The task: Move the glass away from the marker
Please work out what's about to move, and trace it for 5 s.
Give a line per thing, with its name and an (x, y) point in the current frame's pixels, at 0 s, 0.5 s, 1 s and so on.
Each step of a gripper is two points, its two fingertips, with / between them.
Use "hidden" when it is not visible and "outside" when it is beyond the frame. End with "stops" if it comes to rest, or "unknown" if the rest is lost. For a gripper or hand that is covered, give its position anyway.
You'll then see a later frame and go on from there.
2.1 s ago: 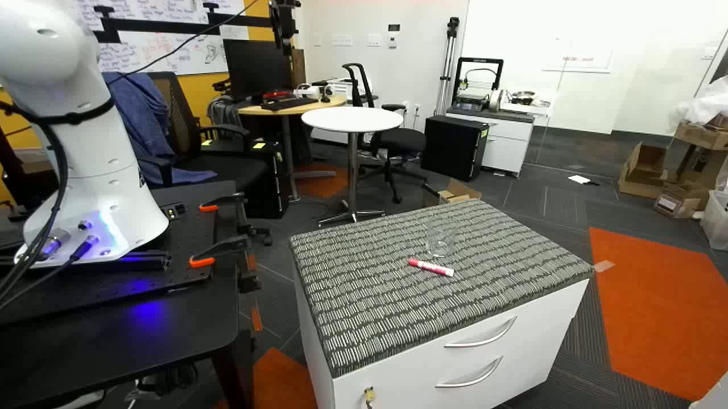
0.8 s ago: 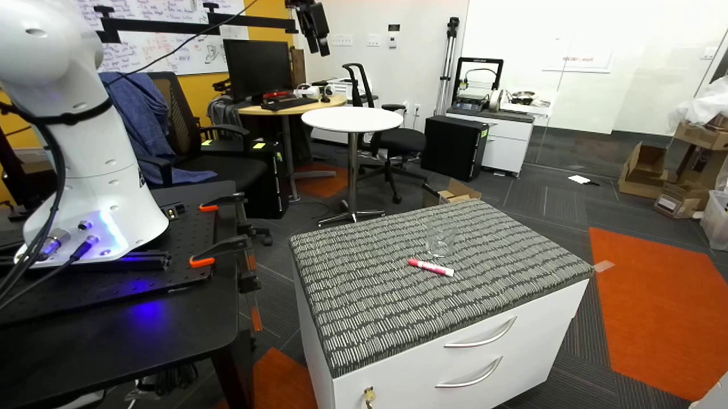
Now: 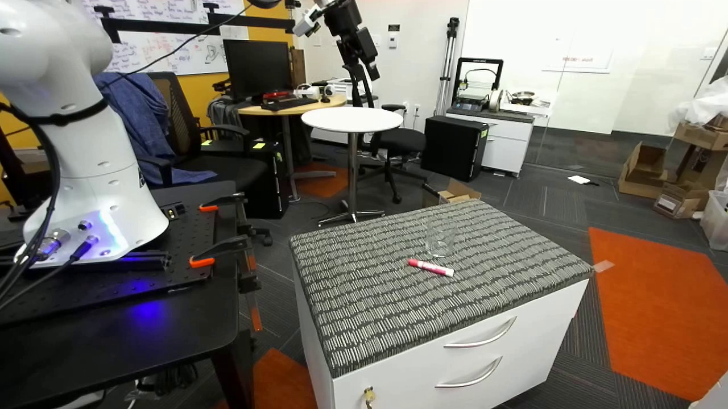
gripper: (377, 79)/(362, 80) (391, 103)/(376, 102) (404, 127)/(389, 124) (408, 151)/(394, 144) (408, 155)/(395, 147) (413, 157)/(398, 150) (427, 173)/(410, 165) (439, 190)/(418, 181) (443, 198)/(421, 188) (449, 209)/(426, 198) (455, 214)/(431, 203)

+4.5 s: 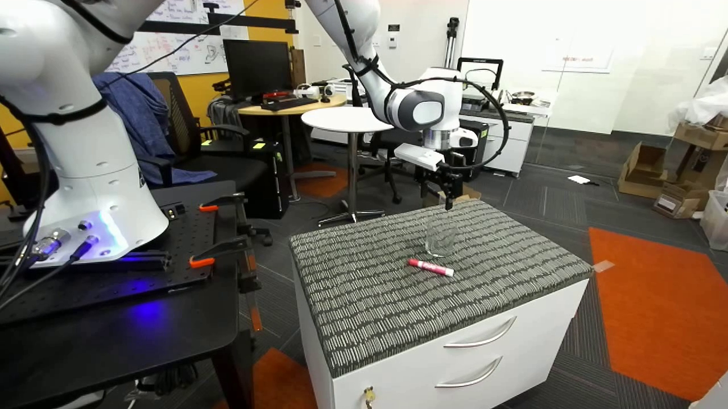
gripper: (449, 208)/(425, 198) (454, 214)/(430, 203) (455, 217)/(431, 207) (458, 218)/(434, 208) (452, 219)/(429, 209) (443, 224)/(421, 214) (446, 228)/(424, 217) (445, 233)/(423, 222) (439, 233)/(429, 227) (436, 229)/(435, 229) (436, 227)/(435, 227)

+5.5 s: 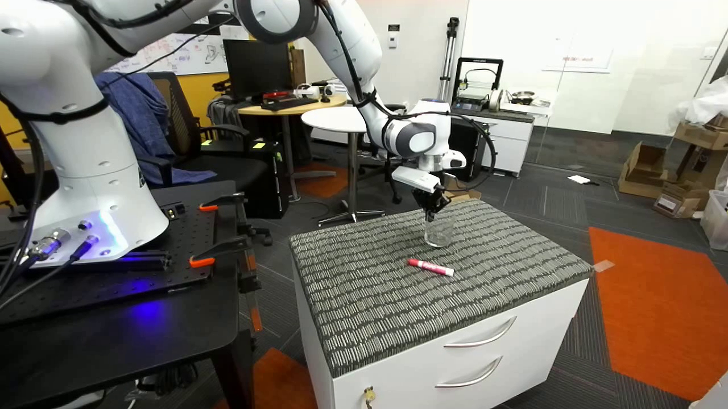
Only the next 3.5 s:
clear drinking glass: (439, 227) (423, 223) (409, 220) stops
gripper: (431, 221)/(430, 220) (415, 217)/(414, 217) (402, 215)/(400, 215) (402, 216)/(397, 215) (411, 214)/(391, 209) (412, 202)/(387, 197) (436, 190)/(412, 185) (457, 186)/(434, 183)

